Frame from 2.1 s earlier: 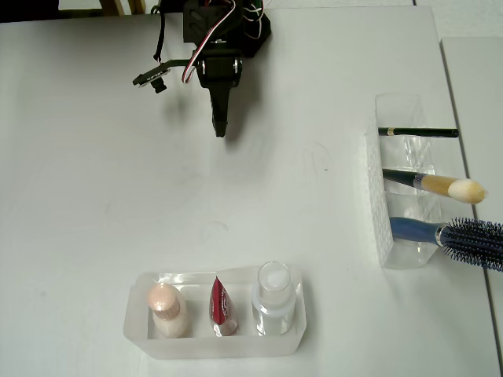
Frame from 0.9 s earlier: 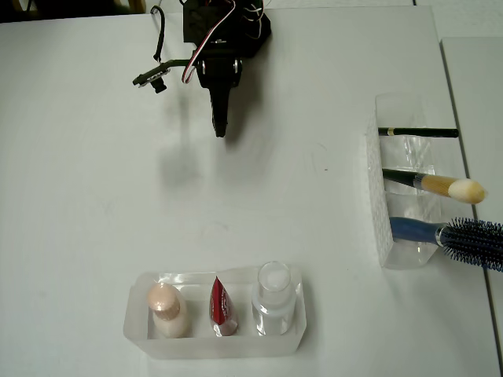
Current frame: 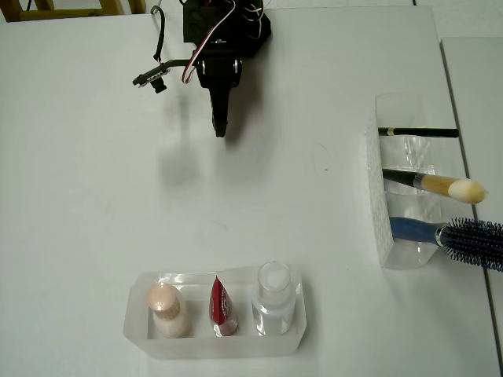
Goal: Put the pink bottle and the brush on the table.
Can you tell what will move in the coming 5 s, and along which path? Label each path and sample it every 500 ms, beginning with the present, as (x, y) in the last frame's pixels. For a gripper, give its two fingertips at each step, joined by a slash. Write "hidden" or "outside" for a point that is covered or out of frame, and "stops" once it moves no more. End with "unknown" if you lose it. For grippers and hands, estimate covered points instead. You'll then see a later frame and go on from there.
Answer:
gripper: (219, 136)/(219, 136) (219, 136)/(219, 136) (219, 136)/(219, 136) (219, 136)/(219, 136) (219, 136)/(219, 136) (217, 135)/(217, 135) (199, 128)/(199, 128) (175, 125)/(175, 125) (161, 138)/(161, 138) (157, 154)/(157, 154) (157, 173)/(158, 173)

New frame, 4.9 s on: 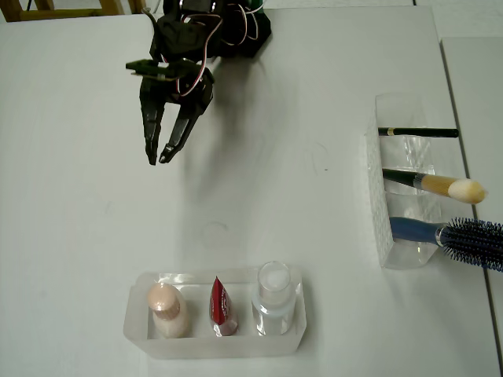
gripper: (158, 168)/(158, 168) (150, 194)/(163, 196) (143, 215)/(185, 223) (136, 245)/(184, 255) (127, 276)/(176, 287) (134, 300)/(185, 309) (143, 315)/(194, 323) (135, 326)/(185, 335) (144, 334)/(174, 338) (144, 333)/(159, 335) (140, 332)/(155, 335)

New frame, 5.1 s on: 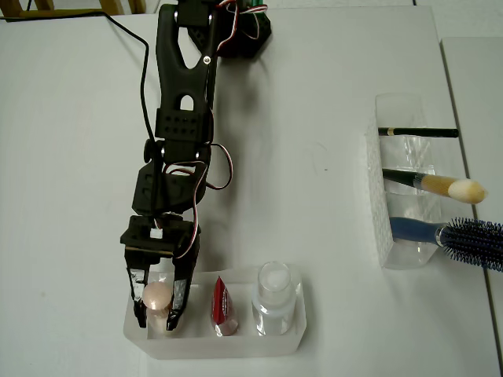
pink nail polish bottle: (162, 310) (157, 297) (152, 268) (156, 221) (141, 174) (118, 132) (98, 111) (78, 90) (69, 84) (62, 83) (70, 89)
gripper: (139, 332)/(154, 335) (133, 322)/(149, 325) (127, 288)/(143, 290) (130, 241)/(147, 244) (137, 188)/(153, 190) (90, 142)/(103, 147) (65, 110)/(75, 117) (46, 92)/(54, 101) (37, 82)/(44, 91) (30, 78)/(36, 87) (33, 81)/(37, 89)

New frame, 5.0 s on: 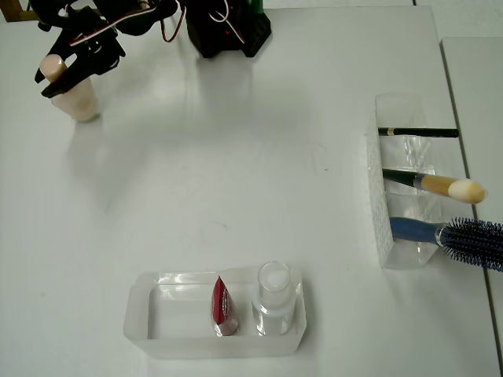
pink nail polish bottle: (71, 90) (68, 93) (61, 94) (72, 95) stops
gripper: (33, 81)/(37, 90) (27, 85)/(31, 94) (22, 84)/(27, 92) (34, 88)/(39, 97) (36, 88)/(41, 97) (41, 90)/(49, 105) (43, 90)/(62, 124) (45, 87)/(70, 131) (28, 81)/(57, 131) (12, 69)/(43, 120) (20, 79)/(60, 124)

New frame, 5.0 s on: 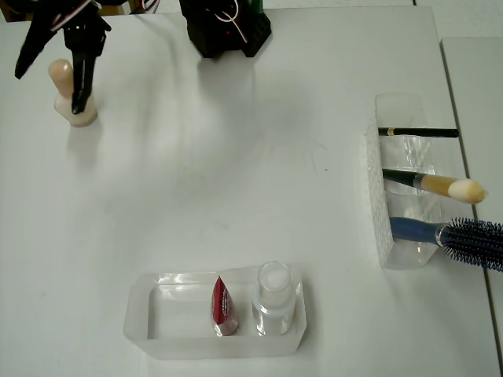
gripper: (20, 79)/(60, 124) (69, 107)/(130, 141) (145, 134)/(216, 147) (221, 146)/(292, 141) (301, 163)/(361, 144) (359, 190)/(408, 165) (410, 202)/(451, 173) (431, 217)/(465, 190) (439, 218)/(463, 198) (444, 224)/(460, 210) (443, 223)/(449, 218)

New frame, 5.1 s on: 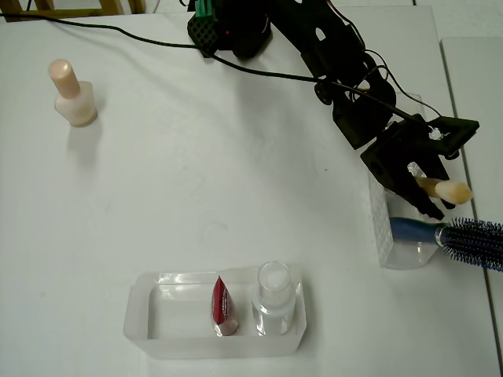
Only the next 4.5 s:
makeup brush with cream bristles: (428, 185) (429, 183) (425, 142) (421, 102) (354, 86) (245, 87) (180, 87) (146, 86) (118, 85) hidden
gripper: (443, 222)/(448, 218) (445, 219)/(449, 216) (449, 191)/(453, 187) (448, 138)/(452, 134) (354, 132)/(360, 129) (233, 133)/(239, 132) (165, 109)/(170, 110) (122, 108)/(126, 109) (102, 108)/(106, 110) (88, 108)/(91, 110)

